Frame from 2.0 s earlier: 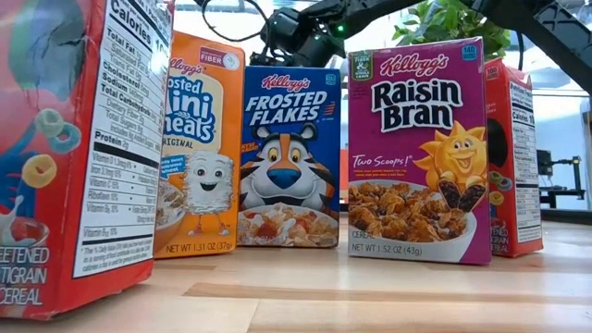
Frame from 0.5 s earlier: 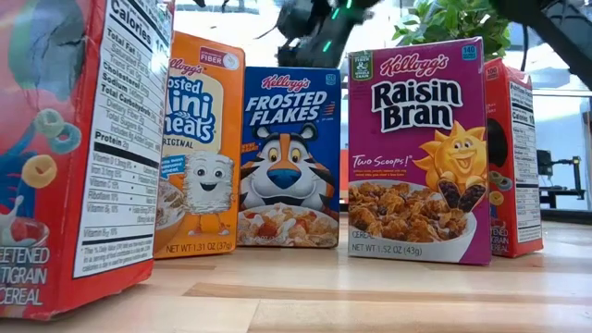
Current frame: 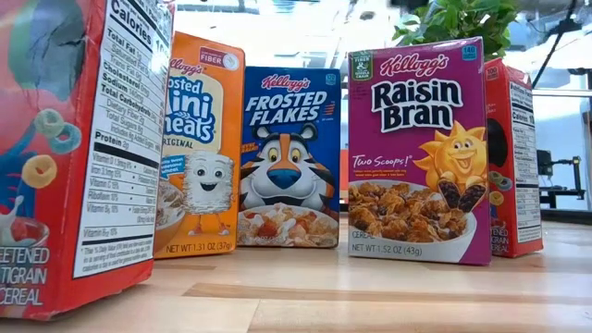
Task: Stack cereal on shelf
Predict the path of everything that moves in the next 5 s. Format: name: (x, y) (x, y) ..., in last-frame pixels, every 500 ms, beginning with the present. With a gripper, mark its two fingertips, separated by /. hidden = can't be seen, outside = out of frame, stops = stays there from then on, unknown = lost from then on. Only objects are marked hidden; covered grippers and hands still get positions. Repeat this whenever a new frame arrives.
purple Raisin Bran box: (419, 151) (419, 151) (419, 151) (407, 138) (360, 115) (297, 110) (256, 118) hidden hidden hidden hidden
blue Frosted Flakes box: (289, 157) (289, 157) (289, 157) (286, 158) (275, 159) (265, 159) stops
robot's right gripper: (416, 10)/(415, 16) outside/(411, 29) (408, 64)/(398, 114) (395, 88)/(392, 110) (349, 63)/(346, 74) (279, 81)/(280, 85) (267, 82)/(268, 84) (258, 90)/(259, 91) (249, 107)/(250, 107) (252, 112)/(254, 112) (252, 112)/(256, 113)

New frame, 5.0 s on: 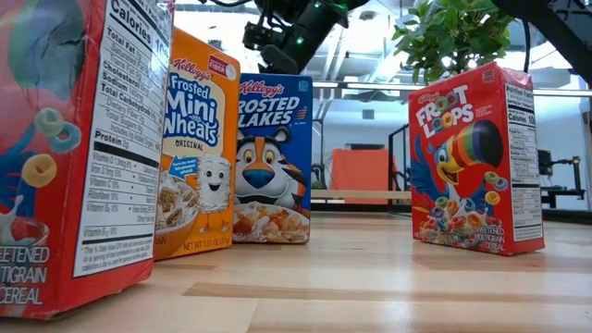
robot's right gripper: (252, 112)/(256, 113) (252, 110)/(258, 109) (269, 89)/(270, 91) (257, 132)/(257, 132) (243, 148)/(245, 148) (238, 143)/(240, 142) (258, 127)/(258, 128) (273, 166)/(273, 165) (253, 153)/(254, 152) (241, 142)/(242, 142) (267, 142)/(267, 142)

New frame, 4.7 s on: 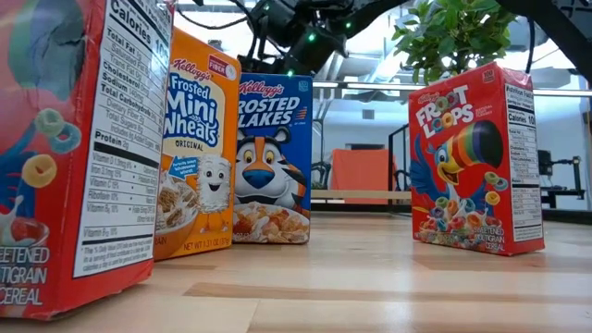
robot's right gripper: (246, 141)/(247, 141) (272, 145)/(273, 145) (259, 137)/(261, 136) (279, 128)/(279, 128) (402, 53)/(405, 64) (466, 65)/(486, 84) (459, 73)/(483, 96) (443, 66)/(467, 87) (438, 72)/(465, 93) stops

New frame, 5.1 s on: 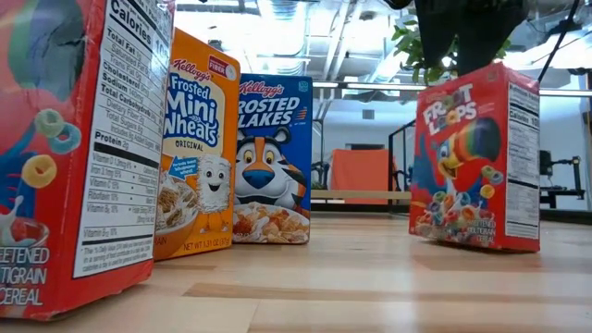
red Froot Loops box: (476, 158) (471, 157) (491, 160) (489, 196) (483, 219) stops
robot's right gripper: (436, 69)/(469, 90) (433, 68)/(469, 91) (441, 100)/(478, 119) (449, 77)/(450, 106) (478, 111)/(432, 136) (516, 106)/(503, 115) (536, 104)/(536, 104) outside/(587, 39) outside outside outside

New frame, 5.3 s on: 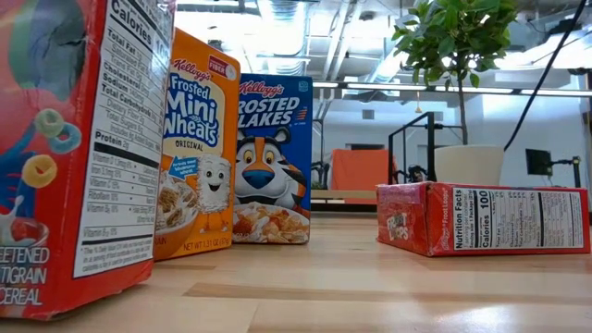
robot's left gripper: outside outside outside (232, 8)/outside (230, 12)/outside (230, 12)/outside (230, 11)/outside (231, 8)/outside outside stops
robot's right gripper: outside outside (424, 51)/(419, 61) (361, 122)/(358, 123) (357, 136)/(351, 137) (348, 118)/(343, 121) (377, 72)/(377, 79) (439, 57)/(437, 64) (507, 133)/(506, 135) (566, 190)/(564, 192) (524, 181)/(524, 182)

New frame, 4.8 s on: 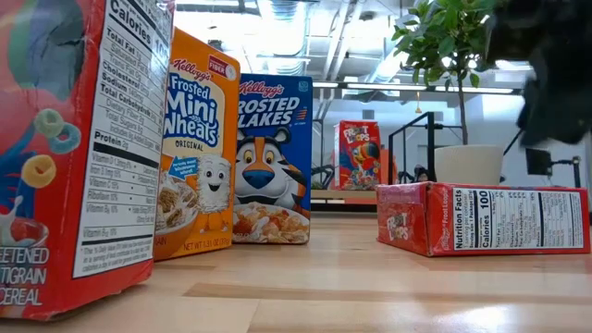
red Froot Loops box: (483, 219) (507, 221) (545, 181) (540, 169) (500, 192) (492, 197) stops
robot's right gripper: (516, 143)/(516, 144) (558, 210)/(557, 213) outside outside (552, 60)/(546, 71) (520, 74)/(530, 97) (469, 141)/(500, 149) (463, 124)/(502, 135) (466, 126)/(502, 136) (449, 142)/(511, 150) (441, 178)/(501, 178)

